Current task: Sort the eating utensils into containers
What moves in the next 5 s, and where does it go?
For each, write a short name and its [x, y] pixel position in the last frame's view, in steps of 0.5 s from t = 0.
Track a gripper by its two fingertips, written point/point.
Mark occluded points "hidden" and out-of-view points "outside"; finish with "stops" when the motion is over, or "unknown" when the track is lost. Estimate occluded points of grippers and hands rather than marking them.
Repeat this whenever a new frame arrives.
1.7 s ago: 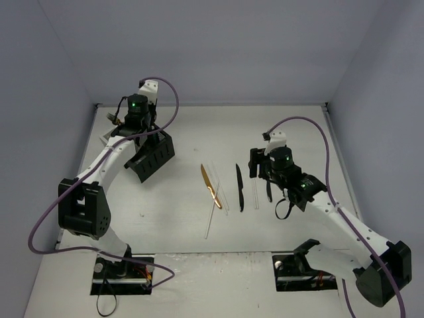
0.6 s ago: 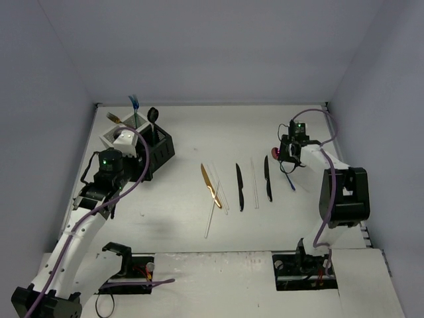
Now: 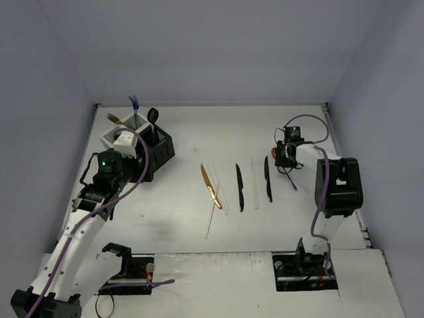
iridescent spoon with blue handle: [284, 169] [280, 168] [276, 168] [276, 168] [275, 167] [261, 156] [227, 153] [213, 161] [198, 157] hidden hidden
robot's left gripper: [132, 164]/[153, 165] [133, 164]/[153, 166] [134, 164]/[154, 166] [135, 165]/[154, 166] [135, 165]/[155, 166] [138, 165]/[158, 166] [169, 148]/[186, 151] [185, 142]/[202, 146] [192, 142]/[195, 142] [146, 105]/[149, 106] [139, 96]/[142, 97]
robot's right gripper: [278, 166]/[284, 166] [279, 164]/[281, 165] [280, 159]/[281, 159] [274, 164]/[278, 164] [274, 164]/[277, 164] [268, 162]/[270, 162] [222, 147]/[224, 146] [204, 159]/[205, 158] [198, 162]/[204, 156] [209, 170]/[229, 156] [223, 179]/[244, 168]

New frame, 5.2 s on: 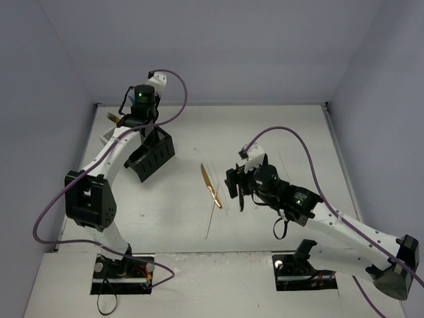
black knife: [268, 179] [268, 179] [268, 179] [268, 179] [268, 179] [264, 176] [252, 167] [215, 172] [204, 176] [201, 175] [164, 148]
robot's left gripper: [143, 103]/[146, 103] [138, 110]/[153, 114] [131, 126]/[153, 127] [129, 159]/[151, 161] [130, 168]/[152, 170] [130, 168]/[152, 169] [142, 166]/[162, 166] [181, 156]/[197, 158] [186, 156]/[198, 156] [195, 155]/[197, 155] [161, 135]/[164, 135]
robot's right gripper: [226, 180]/[247, 170] [245, 174]/[266, 171] [262, 183]/[278, 184] [265, 187]/[279, 189] [265, 184]/[275, 185] [267, 182]/[270, 182] [254, 171]/[257, 171] [214, 179]/[217, 177] [205, 182]/[208, 180] [201, 182]/[204, 179] [200, 186]/[216, 174]

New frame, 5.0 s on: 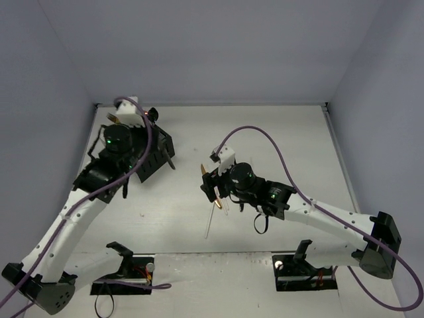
black knife: [161, 146] [109, 116] [111, 120] [115, 125] [115, 125] [115, 125] [115, 125] [115, 125] [115, 125] [115, 125] hidden
black knife: [240, 187] [240, 187] [240, 187] [240, 187] [240, 187] [240, 187] [234, 181] [217, 164] [217, 166] [215, 165] [161, 138]
robot's left gripper: [155, 129]/[157, 129] [95, 95]/[98, 94] [103, 123]/[107, 121] [94, 120]/[114, 110] [135, 153]/[157, 151] [136, 161]/[158, 162] [151, 162]/[171, 164] [185, 150]/[204, 153] [202, 150]/[214, 152] [215, 148]/[216, 148] [172, 131]/[175, 131]
robot's right gripper: [202, 186]/[217, 174] [215, 184]/[232, 174] [226, 184]/[243, 175] [235, 189]/[251, 185] [235, 189]/[245, 188] [236, 190]/[241, 190] [236, 183]/[239, 183] [218, 169]/[220, 168] [217, 172]/[220, 170] [215, 173]/[221, 169] [217, 177]/[231, 167]

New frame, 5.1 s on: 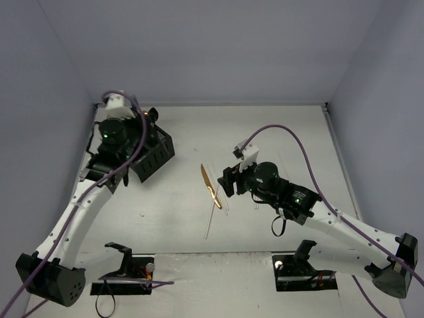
black knife: [147, 131] [106, 118] [107, 125] [115, 125] stops
gold knife: [210, 186] [210, 186] [210, 186] [210, 186] [210, 186] [210, 186] [210, 186] [207, 185] [206, 178] [206, 165] [200, 163]
robot's left gripper: [148, 119]/[150, 118] [92, 105]/[95, 104] [96, 119]/[102, 116] [110, 121]/[128, 114] [127, 169]/[146, 165] [129, 174]/[148, 171] [130, 174]/[148, 171] [130, 174]/[149, 171] [129, 174]/[148, 171] [133, 174]/[151, 171] [149, 158]/[164, 154]
robot's right gripper: [218, 179]/[233, 169] [220, 185]/[234, 175] [220, 188]/[235, 178] [218, 194]/[229, 187] [206, 194]/[215, 188] [207, 194]/[214, 190] [207, 190]/[213, 187] [205, 188]/[207, 186] [204, 180]/[206, 179] [208, 162]/[211, 160] [206, 157]/[209, 155]

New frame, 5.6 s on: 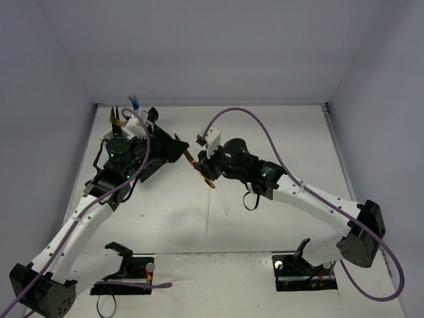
gold knife: [193, 162] [194, 161] [169, 147] [101, 108] [102, 123] [108, 125] [113, 125] stops
white chopstick: [208, 209] [208, 209] [208, 209] [208, 209] [208, 209] [208, 209] [208, 209] [208, 209] [208, 209] [205, 209] [171, 154]
robot's left gripper: [174, 143]/[187, 143] [187, 144]/[189, 144] [176, 138]/[178, 138] [93, 95]/[96, 94] [96, 110]/[98, 109] [92, 115]/[107, 109] [162, 152]/[179, 152] [196, 201]/[207, 203] [206, 207]/[214, 209] [206, 206]/[208, 207] [154, 142]/[157, 141]
robot's right gripper: [195, 165]/[197, 163] [196, 166]/[198, 163] [193, 175]/[208, 158] [207, 183]/[223, 168] [214, 191]/[230, 176] [218, 187]/[235, 174] [239, 173]/[260, 167] [255, 171]/[277, 169] [258, 172]/[281, 171] stops

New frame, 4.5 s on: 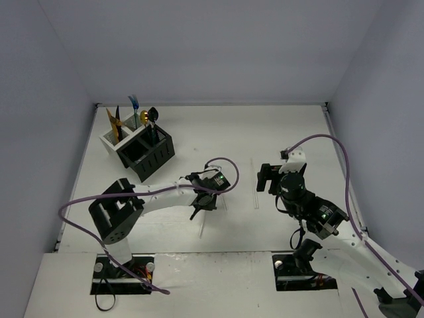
white chopstick: [205, 209] [171, 154] [125, 123] [132, 135] [135, 137] stops
white chopstick: [220, 189] [220, 189] [220, 189] [220, 189] [220, 189] [220, 189] [220, 189] [220, 189] [218, 189] [210, 190] [203, 194]
robot's left gripper: [206, 206]/[208, 206] [154, 142]/[157, 141] [125, 125]/[128, 124] [129, 132]/[136, 130] [164, 147]/[176, 146] [204, 181]/[216, 181] [210, 188]/[220, 188] [211, 187]/[220, 187] [213, 187]/[219, 186] [204, 188]/[207, 188] [200, 192]/[203, 192]
robot's right gripper: [259, 173]/[282, 172] [257, 174]/[280, 173] [255, 176]/[277, 173] [254, 177]/[276, 174] [254, 177]/[277, 175] [256, 178]/[278, 177] [257, 178]/[279, 178] stops

